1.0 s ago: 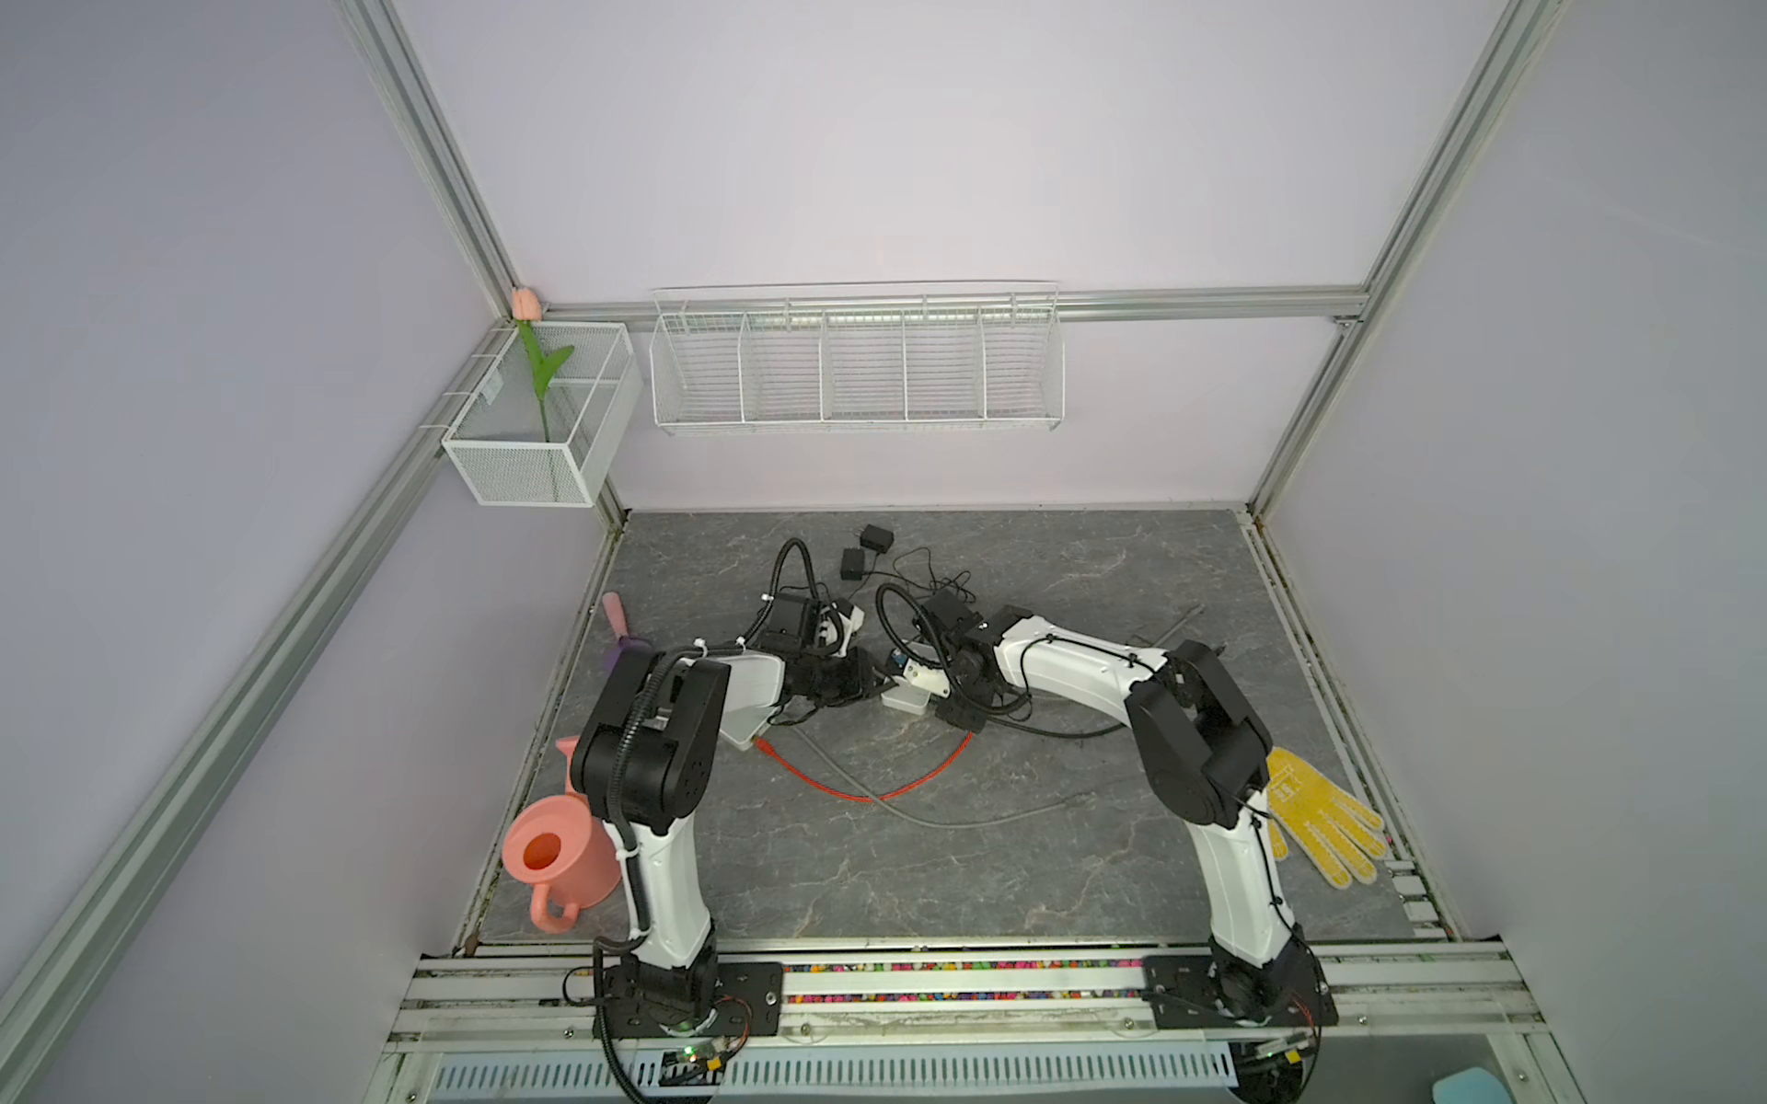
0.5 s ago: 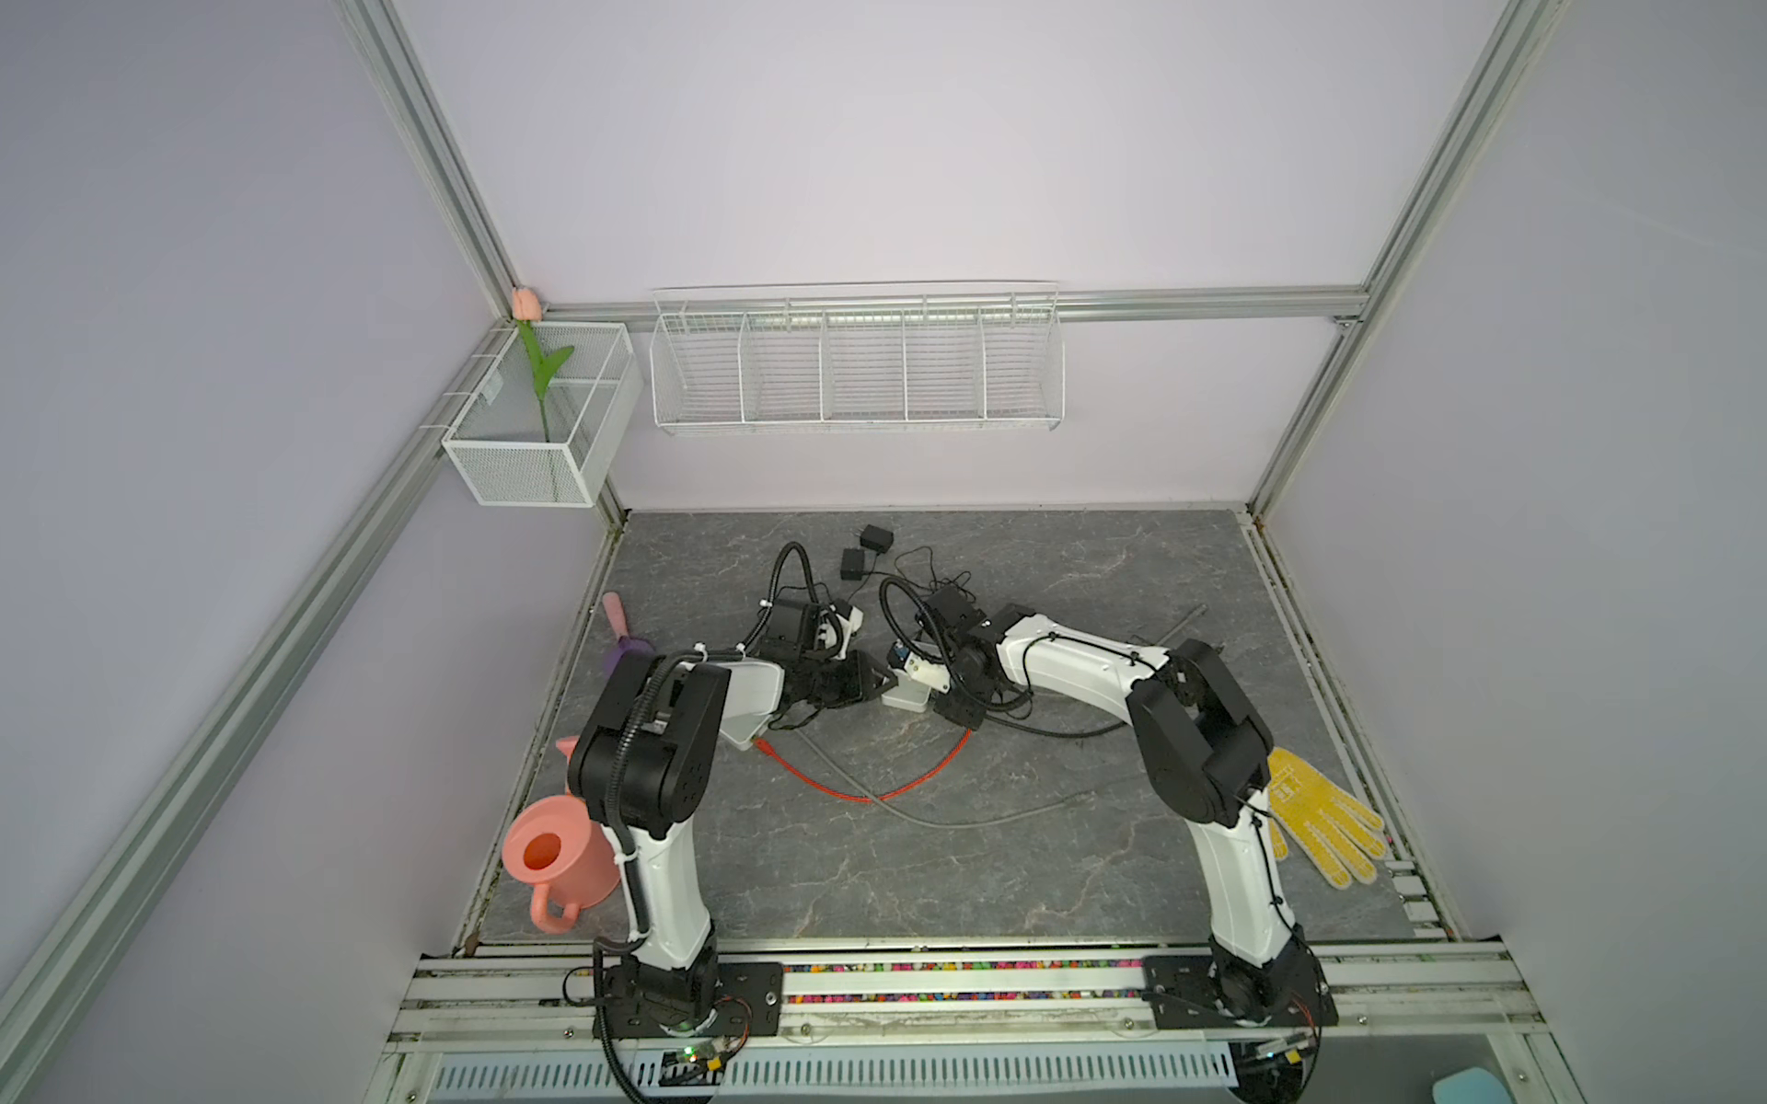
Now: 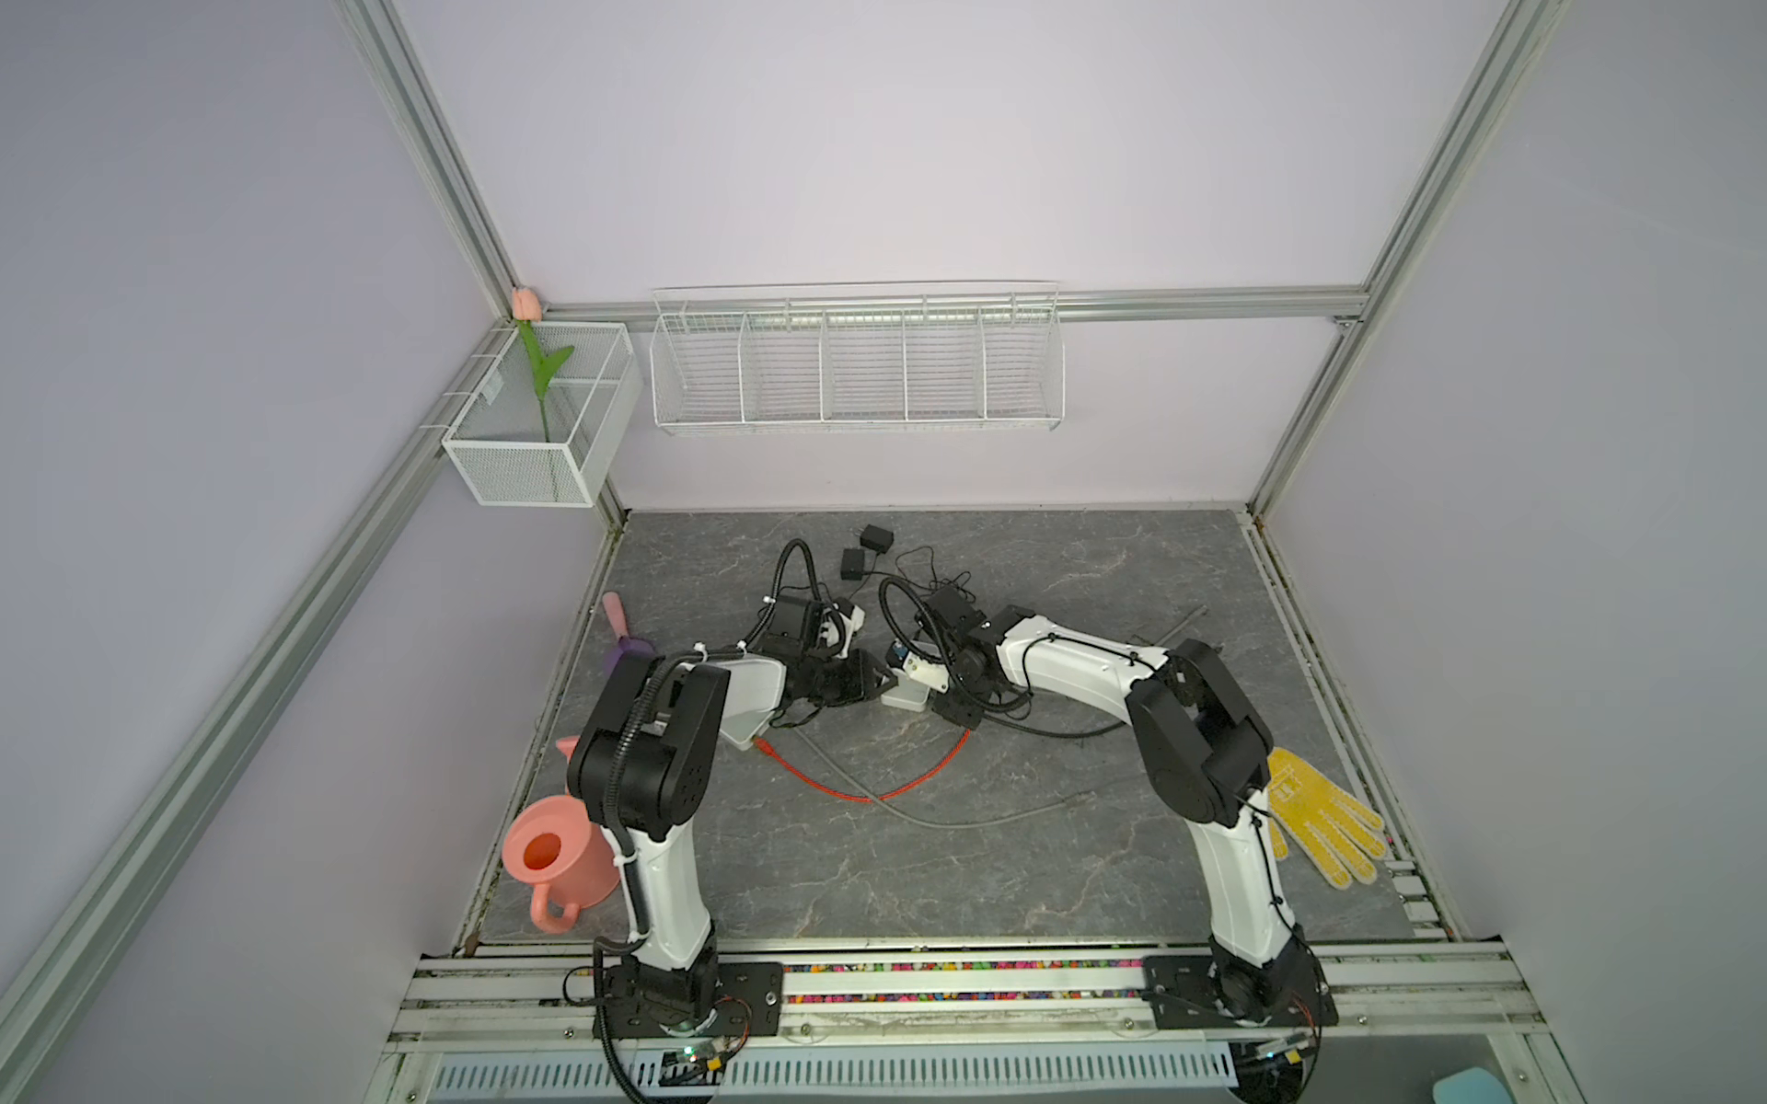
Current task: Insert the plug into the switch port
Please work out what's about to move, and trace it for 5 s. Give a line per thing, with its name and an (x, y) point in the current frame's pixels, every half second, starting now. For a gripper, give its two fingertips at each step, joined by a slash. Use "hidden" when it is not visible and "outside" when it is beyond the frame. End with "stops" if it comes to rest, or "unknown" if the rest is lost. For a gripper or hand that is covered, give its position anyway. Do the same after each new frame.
robot's left gripper: (885, 689)/(899, 685) (855, 676)/(883, 668) (790, 634)/(829, 628) (668, 700)/(719, 685) (639, 731)/(691, 712) (636, 734)/(687, 715) (624, 739)/(681, 714) (619, 741)/(695, 709) (625, 719)/(698, 689) (632, 693)/(704, 663) (627, 704)/(698, 672)
robot's right gripper: (949, 709)/(953, 700) (936, 702)/(949, 675) (1018, 665)/(1049, 636) (1172, 697)/(1229, 696) (1231, 737)/(1293, 752) (1206, 738)/(1268, 749) (1192, 726)/(1257, 733) (1183, 702)/(1247, 708) (1179, 683)/(1243, 690) (1183, 668)/(1257, 681) (1189, 668)/(1257, 684)

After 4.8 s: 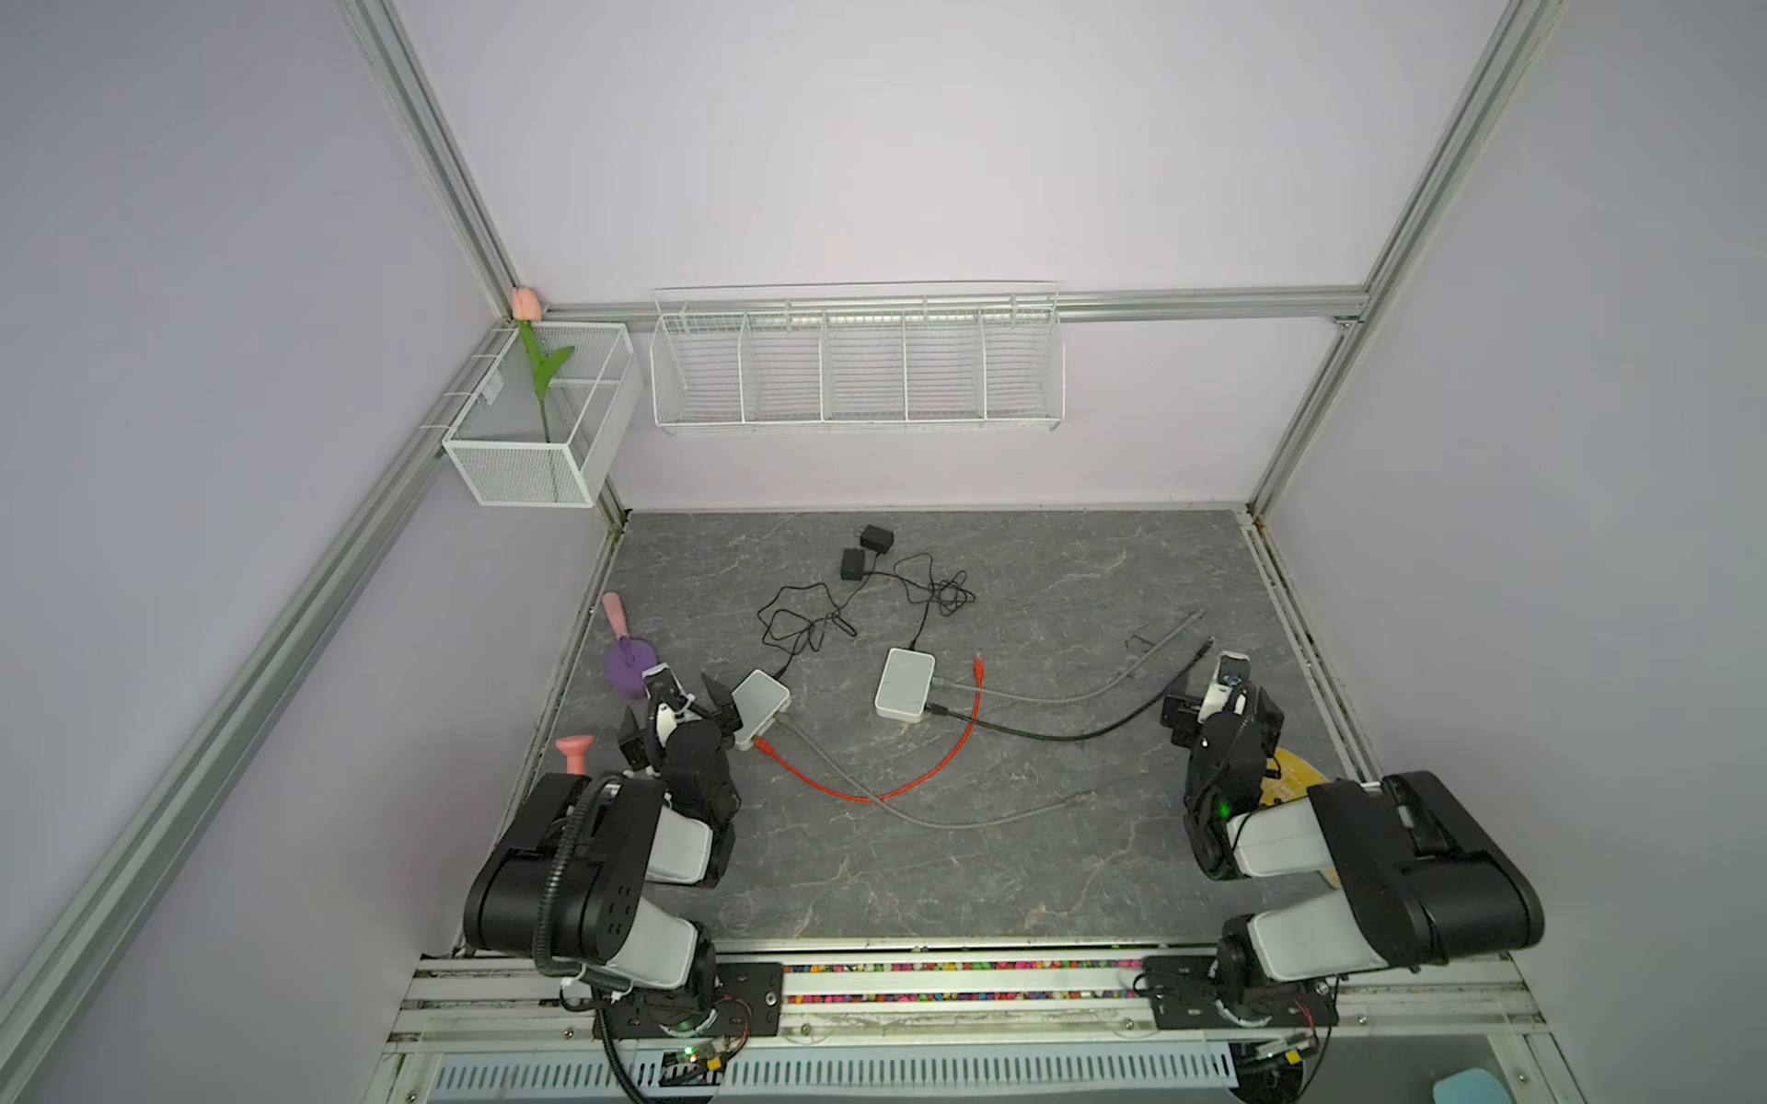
robot's left gripper: (631, 709)/(701, 679) (644, 700)/(717, 676) (680, 681)/(753, 674) (657, 642)/(726, 629) (678, 661)/(746, 654) (669, 651)/(738, 641) stops
robot's right gripper: (1188, 677)/(1258, 693) (1167, 669)/(1234, 677) (1156, 665)/(1221, 668) (1169, 648)/(1232, 654) (1148, 656)/(1206, 653) stops

